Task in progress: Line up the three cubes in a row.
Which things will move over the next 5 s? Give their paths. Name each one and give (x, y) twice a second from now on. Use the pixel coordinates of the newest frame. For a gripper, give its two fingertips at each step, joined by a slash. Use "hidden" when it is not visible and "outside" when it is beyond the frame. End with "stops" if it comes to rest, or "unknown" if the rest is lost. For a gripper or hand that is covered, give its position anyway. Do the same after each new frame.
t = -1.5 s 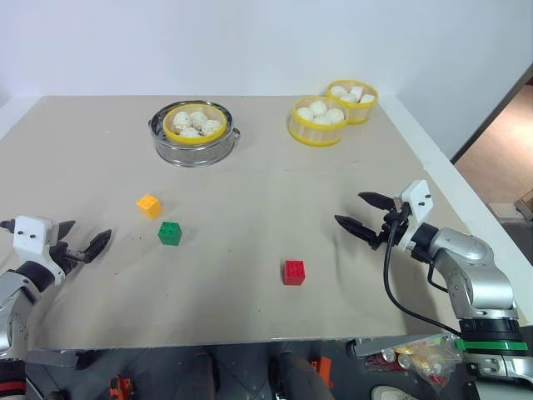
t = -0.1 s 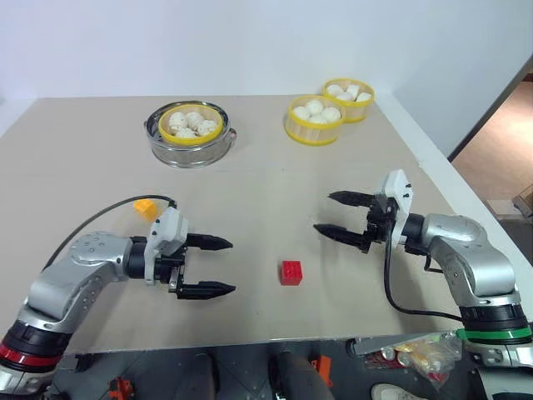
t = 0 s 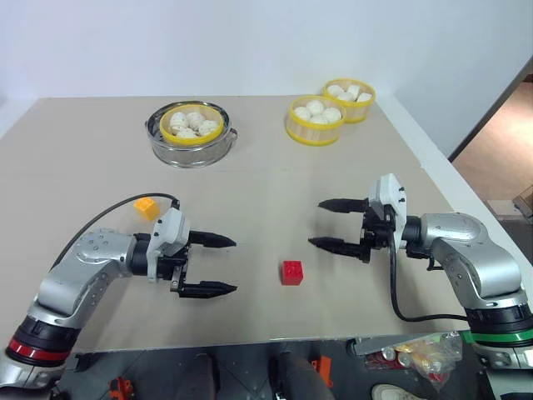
red cube: (292, 273) (292, 273) (292, 273) (288, 263) (269, 233) stops
green cube: hidden hidden (170, 233) (169, 233) (166, 234) (164, 235) (163, 235) (163, 235) (163, 235) (159, 234) (212, 242)
left gripper: (236, 243)/(238, 288) (240, 244)/(242, 289) (243, 246)/(247, 290) (237, 246)/(242, 289) (216, 240)/(226, 279) (212, 238)/(226, 274) (167, 202)/(200, 220) (148, 218)/(185, 224) (147, 231)/(182, 233) (148, 233)/(172, 232) (212, 236)/(222, 249)
right gripper: (317, 205)/(307, 240) (304, 229)/(298, 261) (292, 253)/(289, 282) (285, 254)/(281, 275) (267, 223)/(264, 244) (264, 223)/(266, 254) (273, 212)/(272, 246) (277, 201)/(275, 238) (277, 194)/(273, 230) (278, 192)/(273, 228) (277, 182)/(272, 219)

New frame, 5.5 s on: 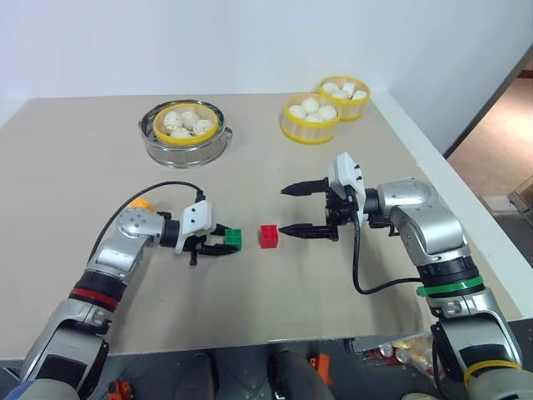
yellow cube: (142, 208) (142, 208) (139, 209) (139, 209) (141, 209) (140, 208) (138, 208) (159, 227) (180, 249) (184, 249) (186, 247)
left gripper: (234, 232)/(239, 248) (235, 231)/(240, 248) (228, 230)/(229, 266) (152, 162)/(172, 189) (120, 175)/(147, 193) (130, 187)/(152, 201) (140, 200)/(157, 208) (168, 223)/(178, 234) (197, 248)/(197, 262) (201, 247)/(201, 262) (201, 244)/(201, 262)
right gripper: (280, 192)/(277, 229) (280, 192)/(277, 229) (280, 192)/(277, 229) (278, 182)/(273, 219) (278, 182)/(273, 221) (280, 183)/(275, 221) (281, 184)/(277, 222) stops

